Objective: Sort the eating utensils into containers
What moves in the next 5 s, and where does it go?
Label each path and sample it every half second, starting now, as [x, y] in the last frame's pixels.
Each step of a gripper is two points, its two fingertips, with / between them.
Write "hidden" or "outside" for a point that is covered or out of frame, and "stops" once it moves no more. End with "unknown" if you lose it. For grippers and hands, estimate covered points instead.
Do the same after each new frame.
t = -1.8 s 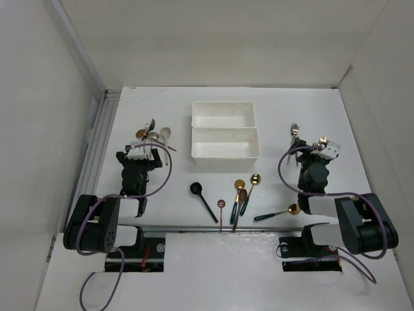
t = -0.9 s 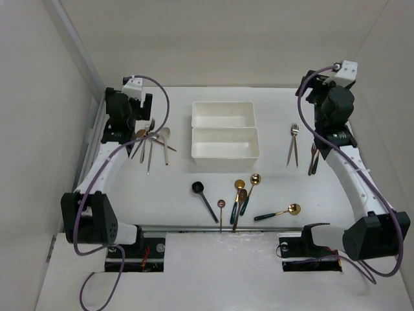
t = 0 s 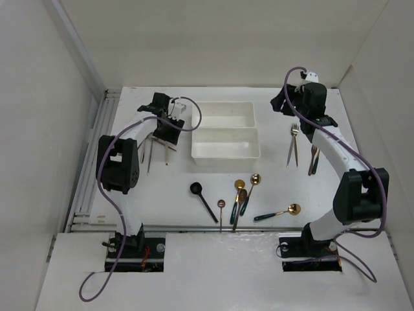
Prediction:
beige spoon: [166, 145] [164, 145] [164, 143] [173, 126] [190, 99] hidden hidden [223, 123] stops
gold fork with dark green handle: [318, 156] [318, 156] [318, 156] [318, 156] [318, 156] [318, 156] [318, 156] [318, 156] [318, 156] [321, 146] [326, 130]
left gripper: [156, 136]/[175, 144] [159, 140]/[169, 144] [162, 140]/[167, 141] [171, 123]/[175, 124] [195, 102]/[199, 105] [213, 114]/[216, 116] [216, 120]/[223, 126] [190, 101]/[206, 108] [164, 102]/[184, 106] [154, 110]/[176, 112] [150, 112]/[172, 113]
right gripper: [272, 104]/[284, 113] [274, 106]/[286, 115] [277, 107]/[288, 117] [283, 109]/[294, 118] [288, 113]/[301, 121] [291, 117]/[303, 125] [293, 121]/[305, 128] [310, 131]/[321, 139] [317, 146]/[327, 155] [317, 143]/[324, 151] [319, 129]/[324, 136]

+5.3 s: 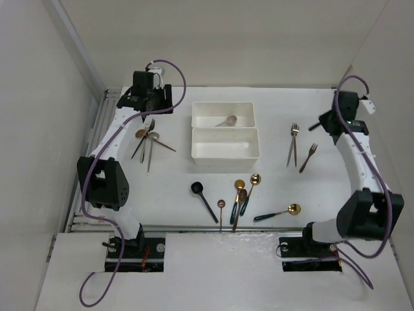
gold fork with dark green handle: [329, 119] [275, 126] [234, 145] [232, 150] stops
left gripper: [148, 113]/[170, 113] [146, 118]/[169, 118] [144, 122]/[167, 122] [160, 156]/[186, 159] [177, 189]/[203, 194] [187, 204]/[210, 206] [198, 206]/[207, 207] [203, 189]/[208, 191] [206, 152]/[210, 154] [209, 124]/[213, 127] [217, 119]/[220, 121]
right gripper: [320, 121]/[323, 126] [267, 123]/[272, 134] [225, 135]/[231, 153] [237, 131]/[246, 147] [253, 130]/[264, 140] [269, 137]/[280, 147] [279, 138]/[289, 147] [277, 135]/[288, 143] [274, 127]/[286, 135] [272, 122]/[284, 130] [272, 123]/[284, 130]

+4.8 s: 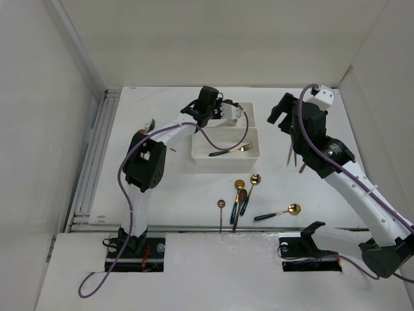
gold spoon with dark green handle: [250, 194] [250, 194] [250, 194] [250, 194] [250, 194] hidden hidden hidden [260, 199] [267, 158] [241, 98]
left gripper: [212, 118]/[215, 120] [224, 120]/[228, 122] [212, 110]/[224, 115] [233, 195]/[244, 202] [237, 205]/[246, 212] [238, 208]/[247, 214] [238, 208]/[246, 213] [238, 207]/[242, 211] [246, 202]/[250, 205] [248, 167]/[252, 171] [224, 117]/[228, 120]
right gripper: [269, 121]/[281, 128] [277, 126]/[288, 134] [284, 130]/[296, 139] [299, 148]/[312, 158] [307, 157]/[319, 167] [313, 160]/[325, 170] [313, 161]/[325, 170] [313, 160]/[325, 170] [316, 159]/[328, 169] [310, 148]/[322, 158] [294, 133]/[305, 140]

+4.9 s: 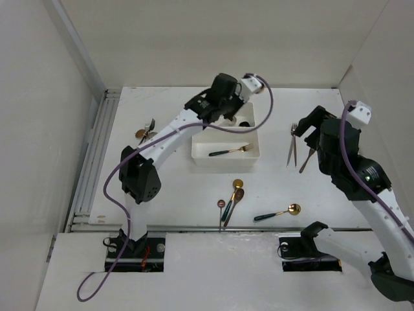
gold spoon with dark green handle: [241, 98] hidden [217, 124] [217, 124] [217, 124] [217, 124] [217, 124] [217, 124] [217, 124] hidden hidden
gold spoon with dark green handle: [278, 213] [278, 213] [278, 213] [278, 213] [278, 213] [277, 211] [275, 199] hidden hidden hidden [224, 125]
left gripper: [226, 117]/[230, 119] [214, 120]/[217, 123] [216, 115]/[227, 120] [246, 176]/[255, 186] [262, 210]/[268, 220] [264, 211]/[267, 217] [262, 200]/[265, 205] [260, 148]/[264, 152] [229, 124]/[233, 127] [217, 121]/[220, 124] [213, 115]/[223, 120]
right gripper: [295, 134]/[307, 141] [287, 128]/[299, 135] [288, 128]/[300, 135] [303, 134]/[316, 144] [324, 150]/[337, 161] [332, 157]/[345, 169] [330, 144]/[343, 156] [322, 117]/[334, 128] [296, 117]/[309, 125] [283, 126]/[295, 133] [297, 139]/[310, 151]

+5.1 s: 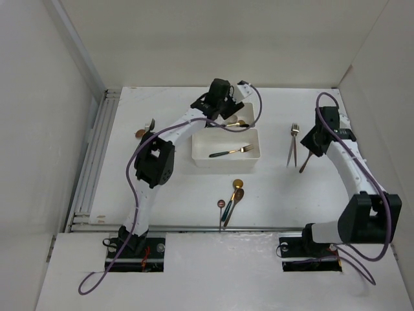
small copper fork: [309, 158] [309, 158] [310, 155] [297, 131] [235, 144] [230, 153] hidden hidden hidden hidden hidden
silver spoon: hidden hidden [151, 152] [151, 152] [151, 152] [151, 152] [153, 152] [151, 155] hidden hidden [224, 122]
left gripper: [213, 113]/[224, 119] [196, 100]/[212, 105] [135, 98]/[155, 99] [123, 139]/[143, 134] [131, 151]/[151, 149] [139, 154]/[158, 154] [150, 145]/[157, 145] [155, 143]/[159, 143] [198, 107]/[201, 109] [223, 124]/[226, 126] [218, 116]/[226, 122]
right gripper: [301, 143]/[316, 155] [302, 156]/[316, 167] [307, 155]/[311, 158] [295, 128]/[298, 134] [233, 143]/[236, 148] [222, 137]/[232, 157] [219, 120]/[227, 137] [231, 107]/[241, 122] [297, 99]/[304, 111] [308, 124]/[316, 134] [300, 140]/[310, 148]

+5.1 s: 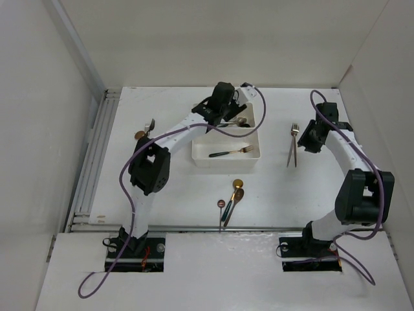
silver fork: [292, 145] [292, 145] [293, 138] [295, 128] [261, 132] [222, 144] [220, 147] [224, 151] [226, 151] stops
left gripper: [217, 115]/[226, 121] [185, 110]/[200, 114] [170, 112]/[185, 115] [160, 114]/[176, 116] [145, 126]/[161, 126] [132, 139]/[147, 137] [131, 143]/[146, 141] [131, 142]/[145, 141] [136, 142]/[151, 140] [144, 143]/[162, 140] [148, 144]/[159, 141]
right gripper: [298, 144]/[309, 151] [290, 144]/[299, 150] [289, 136]/[297, 141] [291, 125]/[297, 131] [258, 129]/[262, 135] [220, 143]/[223, 148] [214, 141]/[219, 147] [213, 117]/[224, 131] [231, 111]/[244, 121] [246, 116]/[257, 124] [252, 118]/[262, 125]

